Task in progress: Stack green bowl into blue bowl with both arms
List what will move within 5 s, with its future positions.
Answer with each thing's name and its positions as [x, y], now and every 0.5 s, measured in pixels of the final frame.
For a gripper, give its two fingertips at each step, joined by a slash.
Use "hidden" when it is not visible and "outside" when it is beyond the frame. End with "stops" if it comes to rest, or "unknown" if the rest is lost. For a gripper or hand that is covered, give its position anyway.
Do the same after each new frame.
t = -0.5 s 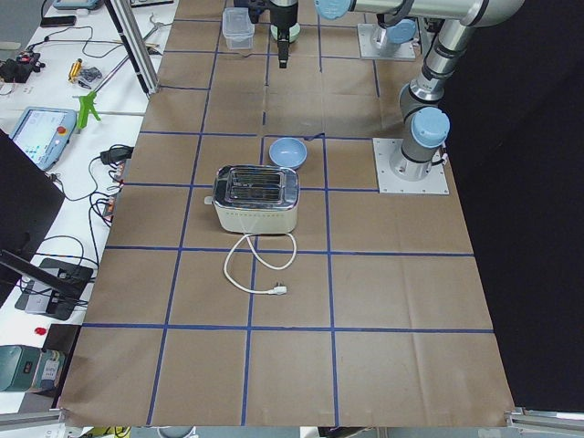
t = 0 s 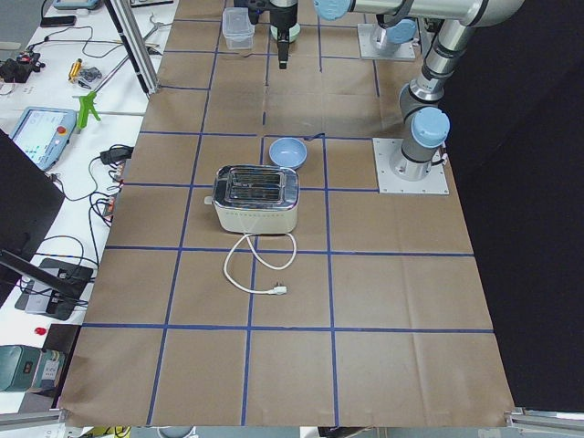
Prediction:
blue bowl: [287, 153] [287, 153] [287, 153] [287, 153] [287, 153] [284, 148] [276, 136] [267, 124] [263, 106] [262, 84] [267, 84]
left gripper: [283, 68]/[283, 64] [284, 81]/[284, 76] [284, 94]/[284, 89] [286, 119]/[286, 114] [286, 139]/[286, 133] [283, 142]/[283, 136] [276, 128]/[276, 124] [268, 114]/[268, 112] [266, 96]/[266, 94] [266, 74]/[266, 72] [270, 74]/[270, 72]
right gripper: outside outside outside outside outside [290, 13]/[290, 9] [288, 17]/[288, 14] [287, 22]/[287, 18] stops

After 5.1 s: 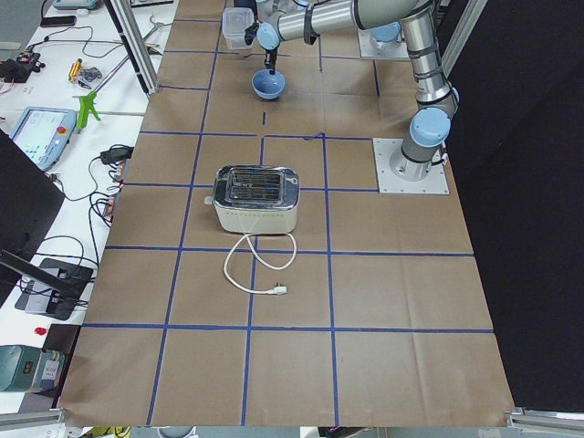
green bowl: hidden hidden hidden hidden [276, 29] [274, 46] [272, 63] [271, 76] [270, 78] stops
left gripper: [272, 75]/[272, 73] [273, 69]/[273, 66] [274, 63]/[274, 59] [275, 60]/[275, 55] [272, 64]/[272, 59] stops
right gripper: [287, 24]/[287, 22] outside outside outside [278, 20]/[278, 18] [276, 37]/[276, 36] [274, 55]/[274, 53] [272, 66]/[272, 64] [271, 63]/[271, 60] [269, 60]/[269, 55] [273, 35]/[273, 31]

